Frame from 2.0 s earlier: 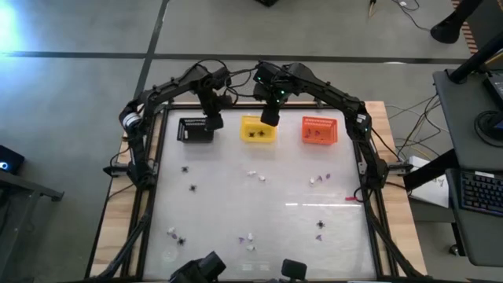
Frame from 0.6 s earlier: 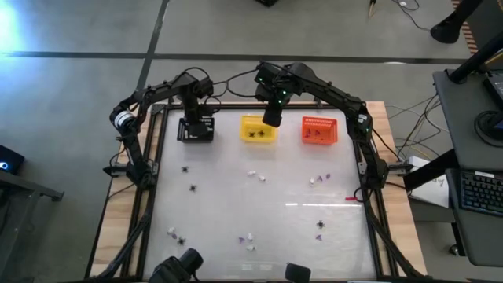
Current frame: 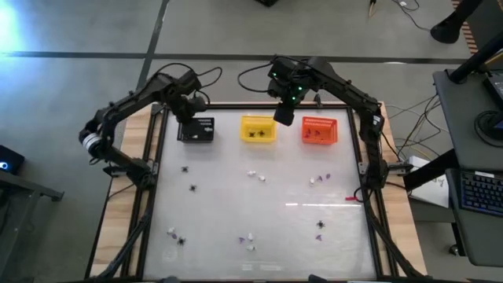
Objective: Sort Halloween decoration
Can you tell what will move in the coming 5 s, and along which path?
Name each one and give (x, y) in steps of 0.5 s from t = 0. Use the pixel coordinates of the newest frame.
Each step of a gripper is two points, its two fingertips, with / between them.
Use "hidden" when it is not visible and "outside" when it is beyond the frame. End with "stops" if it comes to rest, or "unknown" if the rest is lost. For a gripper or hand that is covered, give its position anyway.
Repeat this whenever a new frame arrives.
robot's left gripper: (195, 127)/(197, 132) (189, 148)/(189, 153) (179, 170)/(178, 176) (175, 174)/(174, 181) (172, 186)/(169, 193) (172, 201)/(169, 209) (174, 207)/(171, 215) (175, 218)/(171, 226) (171, 230)/(167, 238) stops
robot's right gripper: (281, 112)/(283, 107) (276, 121)/(279, 116) (271, 137)/(274, 132) (269, 157)/(272, 152) (268, 167)/(271, 161) (268, 166)/(271, 160) (269, 171)/(271, 165) (270, 181)/(272, 175) (265, 194)/(268, 188) stops

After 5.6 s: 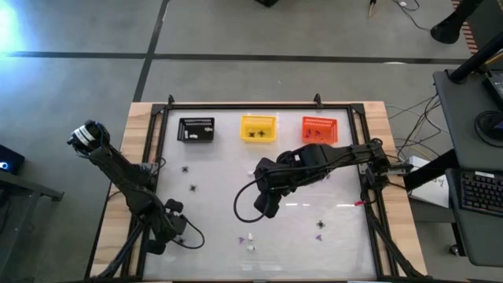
purple bat: hidden hidden hidden (187, 230) (206, 205) (218, 178) (228, 155) (237, 132) (242, 114) (242, 105) hidden
robot's left gripper: (175, 234)/(173, 239) (172, 236)/(172, 236) (172, 242)/(172, 242) (186, 229)/(186, 229) (204, 205)/(204, 205) (217, 174)/(217, 174) (227, 146)/(227, 146) (238, 127)/(238, 127) (242, 110)/(242, 110) (240, 103)/(240, 103) (240, 105)/(240, 105)
robot's right gripper: (264, 196)/(268, 190) (264, 196)/(268, 190) (264, 196)/(268, 190) (273, 198)/(277, 192) (270, 183)/(274, 178) (268, 165)/(271, 159) (266, 140)/(269, 133) (252, 126)/(256, 119) (246, 110)/(250, 105) (243, 107)/(246, 103) (239, 108)/(242, 103)

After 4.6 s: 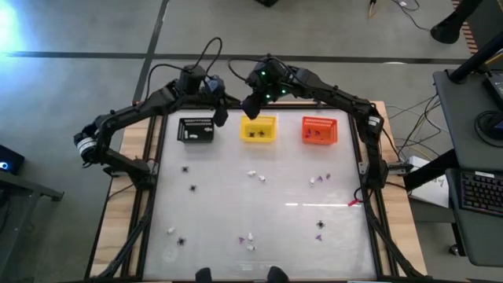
robot's left gripper: (240, 102)/(240, 102) (241, 107)/(241, 107) (241, 108)/(241, 108) (241, 109)/(241, 109) (241, 108)/(241, 110) (240, 107)/(241, 111) (237, 113)/(237, 117) (223, 113)/(224, 118) (215, 116)/(216, 121) stops
robot's right gripper: (241, 106)/(245, 101) (239, 108)/(242, 104) (239, 111)/(240, 109) (240, 111)/(241, 110) (243, 113)/(243, 112) (247, 116)/(248, 115) (272, 119)/(272, 118) (292, 128)/(293, 127) (307, 131)/(308, 130) (320, 134)/(322, 132) (321, 131)/(322, 130)

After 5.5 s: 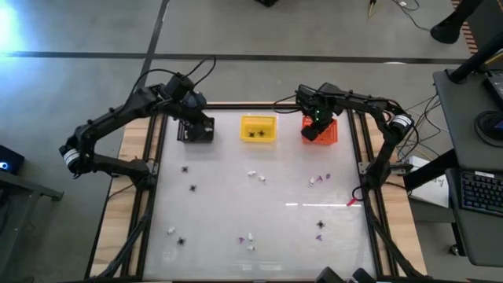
robot's left gripper: (210, 122)/(211, 126) (206, 118)/(207, 122) (204, 121)/(205, 125) (192, 134)/(193, 138) (189, 144)/(190, 148) (186, 144)/(187, 149) (180, 148)/(180, 152) (175, 149)/(175, 154) stops
robot's right gripper: (320, 131)/(322, 129) (321, 132)/(323, 130) (321, 132)/(323, 130) (316, 131)/(318, 129) (316, 134)/(319, 132) (321, 142)/(323, 140) (317, 156)/(320, 153) (315, 170)/(318, 168) (313, 173)/(316, 171) stops

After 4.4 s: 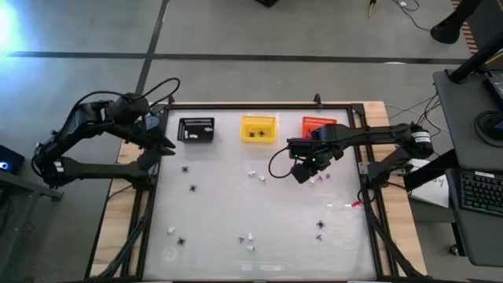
robot's right gripper: (310, 172)/(313, 170) (311, 173)/(314, 172) (311, 174)/(315, 173) (309, 173)/(319, 166) (296, 172)/(306, 165) (279, 170)/(288, 163) (291, 188)/(300, 181) (308, 201)/(318, 193) (314, 219)/(325, 212) (315, 227)/(326, 222) (314, 228)/(325, 223)

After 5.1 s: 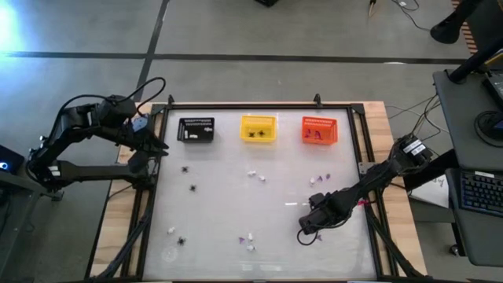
robot's left gripper: (169, 149)/(168, 154) (169, 149)/(169, 154) (169, 149)/(169, 154) (169, 149)/(169, 154) (169, 144)/(169, 149) (168, 142)/(169, 147) (167, 138)/(169, 143) (168, 138)/(170, 143) (169, 138)/(171, 143) (171, 139)/(173, 143) (169, 160)/(171, 163)
robot's right gripper: (314, 228)/(325, 223) (316, 228)/(319, 226) (318, 229)/(318, 229) (310, 225)/(311, 225) (292, 200)/(292, 200) (280, 170)/(280, 170) (270, 144)/(270, 144) (269, 132)/(269, 132) (269, 129)/(269, 129) (265, 128)/(268, 126) (262, 115)/(265, 112)

